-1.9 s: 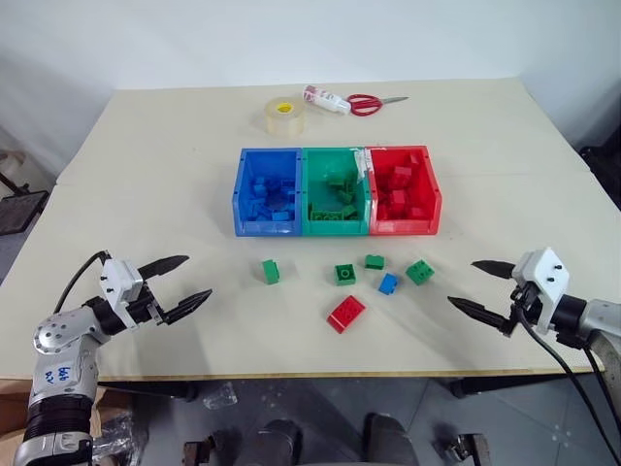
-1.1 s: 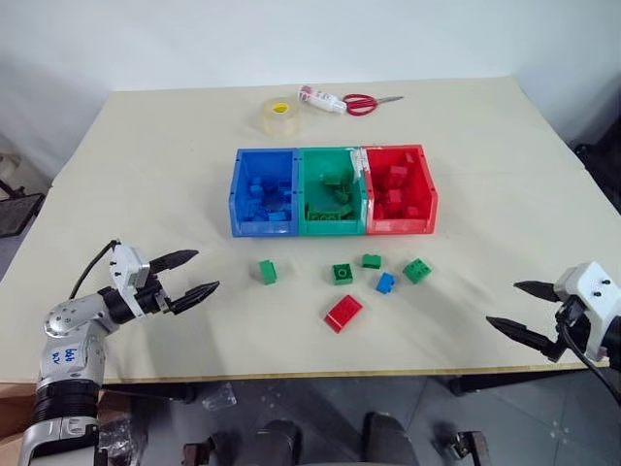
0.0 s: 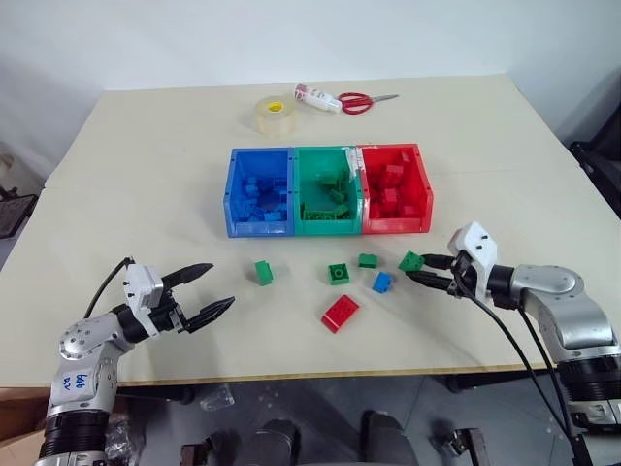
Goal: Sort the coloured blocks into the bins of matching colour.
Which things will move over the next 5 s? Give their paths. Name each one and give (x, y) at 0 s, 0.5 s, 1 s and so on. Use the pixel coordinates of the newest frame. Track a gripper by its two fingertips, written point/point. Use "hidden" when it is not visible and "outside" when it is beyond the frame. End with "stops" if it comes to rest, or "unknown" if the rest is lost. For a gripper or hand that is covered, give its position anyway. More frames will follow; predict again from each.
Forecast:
green square block: (411, 263) (349, 194) (312, 189) (305, 188) stops
red rectangular block: (340, 314) (334, 314) (334, 314) (334, 313) (335, 313) (335, 313) (351, 273) (371, 225) (384, 189) (380, 194) (381, 194)
left gripper: (213, 265)/(235, 298) (224, 260)/(244, 292) (229, 258)/(249, 291) (232, 257)/(250, 291) (235, 259)/(252, 294) (236, 266)/(254, 302) (238, 265)/(256, 301) (240, 262)/(258, 298) (243, 260)/(261, 297) (241, 263)/(253, 307) (234, 264)/(242, 310)
right gripper: (418, 256)/(405, 273) (356, 188)/(343, 207) (367, 197)/(348, 233) (410, 247)/(394, 288) (401, 272)/(391, 314) (351, 283)/(351, 327) (360, 253)/(356, 289) (383, 213)/(372, 239) (403, 173)/(383, 197) (417, 207)/(396, 243) (444, 254)/(425, 292)

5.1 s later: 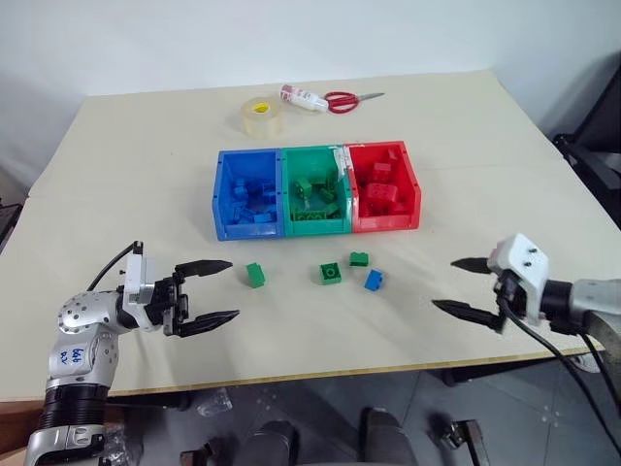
small green block: (359, 259) (361, 259) (342, 221) (322, 183) (321, 193) (318, 194) (320, 194) (316, 194) stops
green hollow square block: (330, 274) (333, 274) (330, 274) (327, 274) (328, 274) (326, 273) (328, 274) (324, 270) (313, 182) (300, 193) (296, 197)
left gripper: (233, 264)/(240, 311) (241, 270)/(250, 317) (243, 269)/(254, 317) (244, 268)/(257, 316) (246, 269)/(259, 317) (241, 263)/(250, 309) (242, 267)/(252, 312) (236, 275)/(251, 319) (238, 272)/(253, 317) (247, 268)/(261, 315) (250, 269)/(262, 316)
right gripper: (450, 263)/(432, 301) (366, 244)/(350, 276) (348, 206)/(334, 232) (331, 169)/(317, 187) (361, 203)/(343, 245) (439, 265)/(424, 306) (343, 249)/(335, 288) (328, 259)/(321, 282) (319, 174)/(307, 195) (357, 217)/(346, 254) (392, 253)/(381, 294)

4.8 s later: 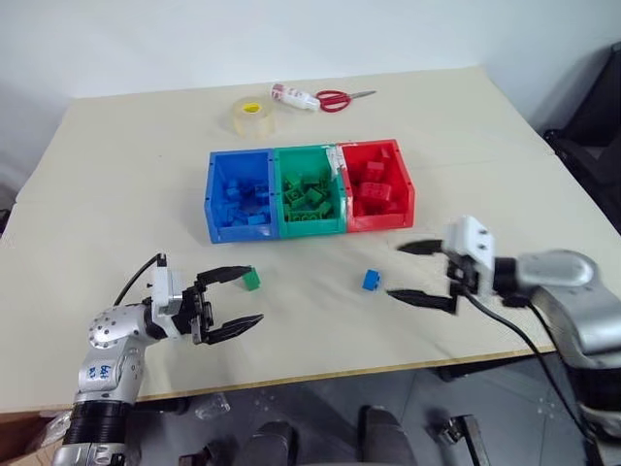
green hollow square block: (295, 197) (297, 196) (300, 196) hidden hidden (275, 197) (285, 198) (293, 198) stops
small blue block: (371, 280) (373, 280) (364, 274) (313, 249) (262, 223) (232, 207) (240, 205) (247, 203) (252, 202) hidden hidden
green narrow block: (250, 279) (252, 277) (252, 276) (245, 279) (239, 283) (236, 284) (242, 281) (248, 278) (252, 276) (279, 233) (303, 193)
left gripper: (252, 268)/(264, 316) (247, 270)/(260, 317) (243, 274)/(256, 320) (243, 272)/(257, 318) (243, 271)/(257, 317) (235, 273)/(251, 318) (197, 287)/(218, 328) (198, 288)/(218, 323) (241, 271)/(255, 295) (280, 224)/(297, 243) (278, 192)/(300, 213)
right gripper: (396, 249)/(385, 291) (386, 259)/(376, 299) (365, 257)/(355, 290) (317, 213)/(303, 248) (269, 168)/(251, 206) (263, 171)/(247, 212) (352, 228)/(342, 269) (389, 244)/(380, 286) (393, 237)/(379, 279) (405, 233)/(387, 274) (415, 233)/(396, 272)

